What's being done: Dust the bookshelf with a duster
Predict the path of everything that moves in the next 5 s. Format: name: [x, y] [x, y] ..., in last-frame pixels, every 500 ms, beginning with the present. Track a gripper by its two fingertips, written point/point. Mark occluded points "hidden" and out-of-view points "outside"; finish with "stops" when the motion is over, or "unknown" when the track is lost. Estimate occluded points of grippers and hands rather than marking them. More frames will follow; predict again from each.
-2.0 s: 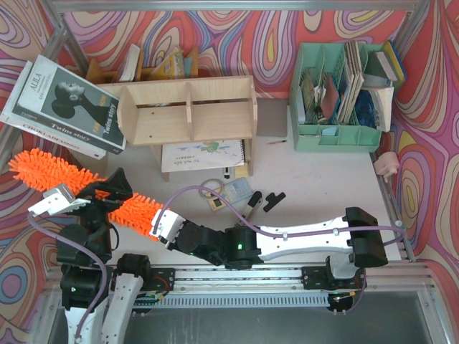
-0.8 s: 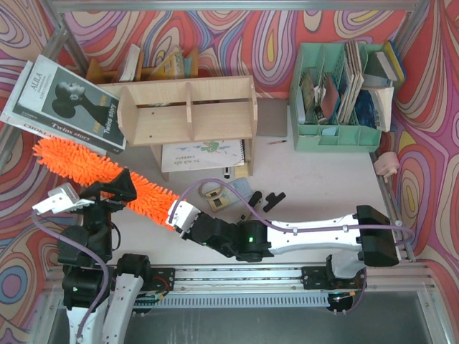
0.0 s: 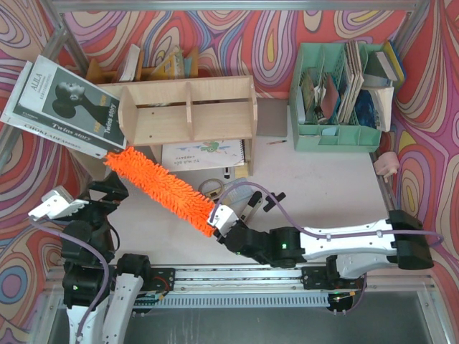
orange fluffy duster: [181, 201] [184, 203] [165, 184] [135, 174] [141, 177] [131, 172] [142, 150] [142, 136] [163, 134] [196, 112] [212, 116]
robot's left gripper: [89, 188]/[113, 171] [73, 208]/[91, 183] [68, 213]/[85, 186] [69, 213]/[85, 186] [69, 213]/[85, 186] [69, 213]/[85, 186] [70, 212]/[87, 185] stops
robot's right gripper: [220, 235]/[225, 229] [226, 242]/[230, 235] [214, 235]/[219, 228] [180, 219]/[185, 213] [193, 226]/[199, 220] [172, 221]/[177, 215] [182, 213]/[188, 207] [179, 182]/[186, 178] [190, 185]/[197, 181] [221, 168]/[229, 165] [220, 178]/[227, 175]

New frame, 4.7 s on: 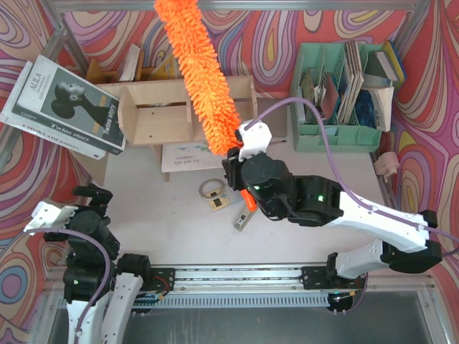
orange fluffy duster: [211, 100] [214, 129] [259, 106] [258, 111] [256, 116] [219, 135] [209, 142] [212, 149] [216, 156] stops
robot's right gripper: [223, 162]/[231, 159] [230, 179]/[237, 176] [260, 164]/[268, 162] [226, 179]/[233, 176] [260, 171]/[268, 169] [250, 177]/[255, 173] [249, 176]/[254, 171] [257, 182]/[262, 178] [258, 190]/[262, 185] [259, 184]/[264, 180] [259, 190]/[263, 185]

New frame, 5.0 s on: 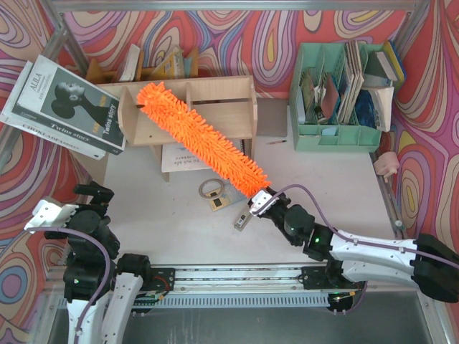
orange fluffy duster: [219, 155] [255, 102] [264, 120] [269, 140] [269, 160] [270, 141] [270, 146] [271, 148] [271, 159] [270, 152] [269, 145]
robot's left gripper: [74, 207]/[91, 182] [74, 207]/[92, 181] [74, 207]/[92, 181] [75, 207]/[92, 181] [75, 206]/[93, 181] [76, 206]/[94, 181] [78, 204]/[96, 179] [79, 203]/[97, 178] stops
robot's right gripper: [259, 190]/[264, 185] [271, 165]/[278, 162] [274, 175]/[281, 174] [271, 188]/[278, 187] [273, 204]/[280, 203] [272, 190]/[278, 189] [273, 202]/[279, 201] [271, 189]/[278, 188] [273, 203]/[280, 202] [270, 187]/[277, 186] [273, 202]/[279, 201]

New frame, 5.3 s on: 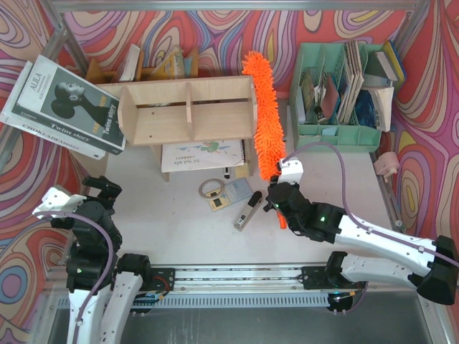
orange fluffy duster: [269, 140] [254, 134] [240, 127] [225, 121] [207, 144] [189, 168] [173, 190] [165, 201] [156, 203] stops
robot's left gripper: [82, 200]/[101, 177] [83, 200]/[102, 177] [97, 188]/[118, 169] [123, 154]/[139, 139] [140, 138]/[147, 128] [149, 145]/[153, 138] [134, 175]/[134, 175] [132, 192]/[132, 192] [120, 199]/[120, 199] [117, 201]/[117, 201] [121, 204]/[121, 203]
robot's right gripper: [269, 188]/[276, 187] [275, 209]/[281, 208] [284, 174]/[291, 173] [259, 182]/[264, 177] [243, 201]/[246, 195] [239, 211]/[241, 204] [233, 220]/[235, 213] [237, 218]/[241, 206] [246, 206]/[258, 188] [248, 203]/[261, 186] [253, 194]/[273, 179]

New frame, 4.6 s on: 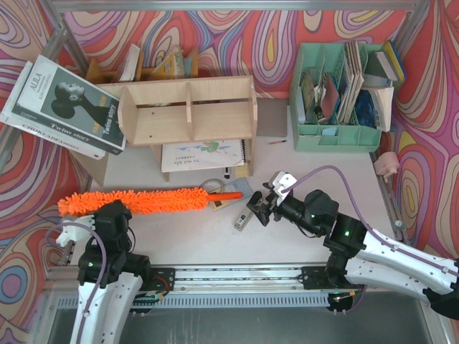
orange fluffy duster: [151, 201] [156, 202] [162, 206] [164, 209] stops
robot's left gripper: [118, 202]/[118, 201] [124, 205]/[124, 203] [128, 215]/[128, 210] [128, 226]/[130, 203] [125, 203]/[134, 180] [136, 194]/[154, 179] [123, 196]/[144, 180] [124, 191]/[147, 180] [120, 187]/[142, 176] [124, 181]/[146, 172] [126, 181]/[148, 172]
robot's right gripper: [247, 203]/[260, 186] [257, 191]/[278, 179] [270, 186]/[297, 182] [275, 186]/[302, 185] [284, 181]/[311, 184] [286, 176]/[312, 180] [291, 172]/[315, 177] [300, 166]/[324, 173] [309, 172]/[332, 178] [304, 168]/[328, 171] [294, 173]/[316, 170]

